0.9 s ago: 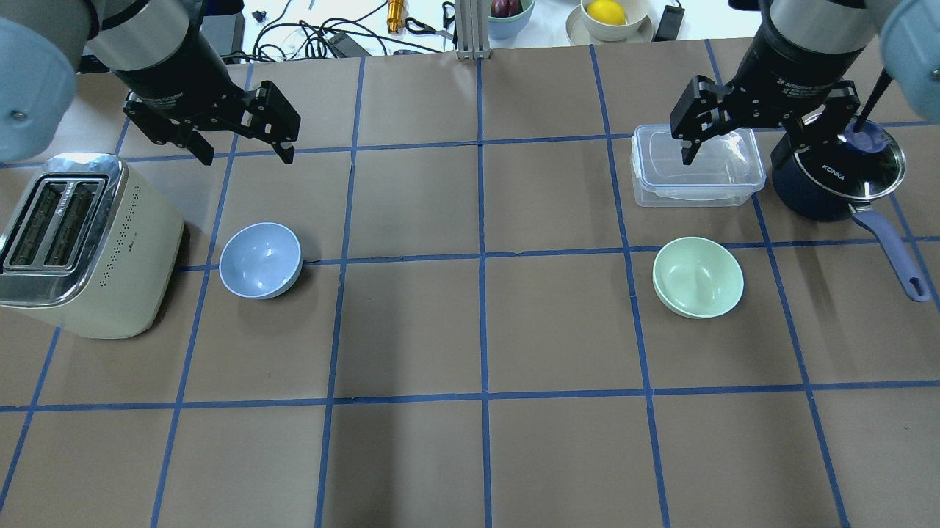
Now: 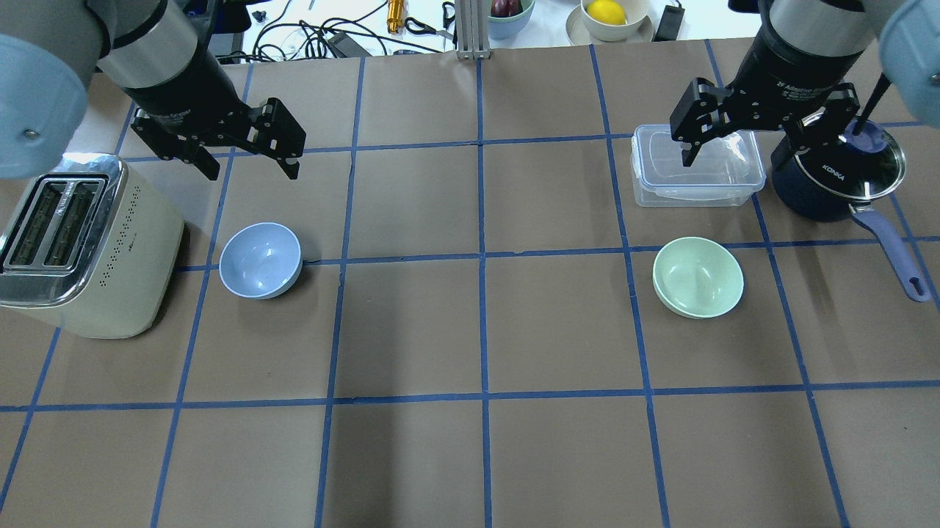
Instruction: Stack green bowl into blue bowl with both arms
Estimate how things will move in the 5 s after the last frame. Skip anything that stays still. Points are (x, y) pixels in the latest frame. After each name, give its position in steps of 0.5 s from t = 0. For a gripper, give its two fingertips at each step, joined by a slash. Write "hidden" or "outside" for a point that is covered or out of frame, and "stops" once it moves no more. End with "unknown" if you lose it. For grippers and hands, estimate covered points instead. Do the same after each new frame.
blue bowl: (260, 261) (260, 261) (260, 261) (260, 261) (260, 262) (301, 247) (383, 238) (464, 249) (472, 253) stops
robot's left gripper: (221, 174)/(293, 172) (241, 207)/(305, 205) (246, 254)/(300, 253) (267, 259)/(314, 258) (292, 278)/(308, 278) (309, 261)/(313, 261) (429, 228)/(432, 228) (502, 239)/(505, 238) (502, 240)/(507, 239) (455, 189)/(495, 183) (280, 116)/(347, 113)
robot's right gripper: (688, 160)/(770, 164) (687, 161)/(769, 166) (687, 161)/(769, 166) (687, 162)/(768, 166) (688, 162)/(769, 167) (687, 162)/(769, 167) (688, 163)/(769, 167) (695, 155)/(778, 159) (699, 203)/(783, 204) (704, 242)/(773, 231) (734, 282)/(793, 276)

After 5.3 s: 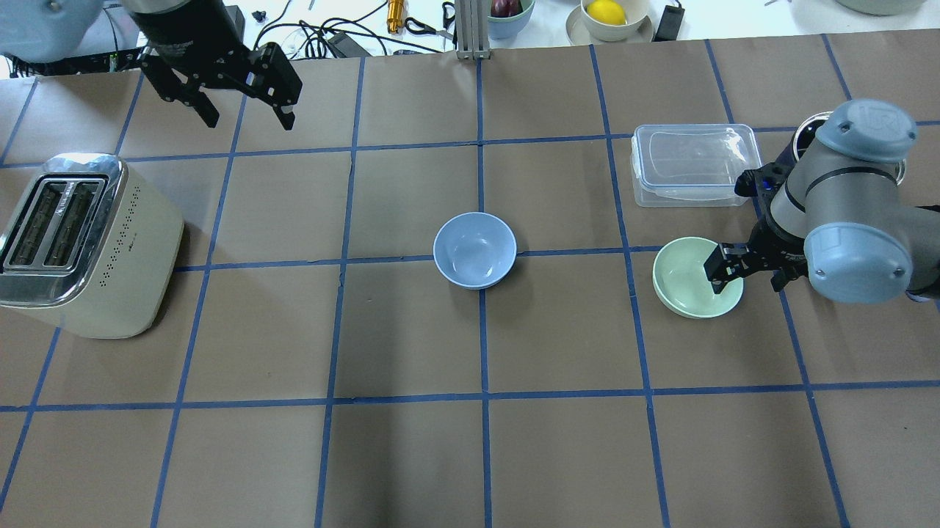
green bowl: (698, 277) (697, 278) (693, 283) (687, 259) (614, 245) (541, 232) (476, 221) (474, 240) stops
robot's left gripper: (221, 122)/(291, 123) (215, 153)/(284, 157) (199, 159)/(271, 162) stops
robot's right gripper: (719, 286)/(774, 284) (714, 279)/(756, 279) (731, 283)/(735, 283) (733, 257)/(736, 257) (679, 214)/(682, 214) (555, 207)/(558, 208) (522, 223)/(524, 224) (518, 235)/(521, 235) (506, 218)/(543, 222) (542, 156)/(609, 160) (616, 141)/(694, 137)

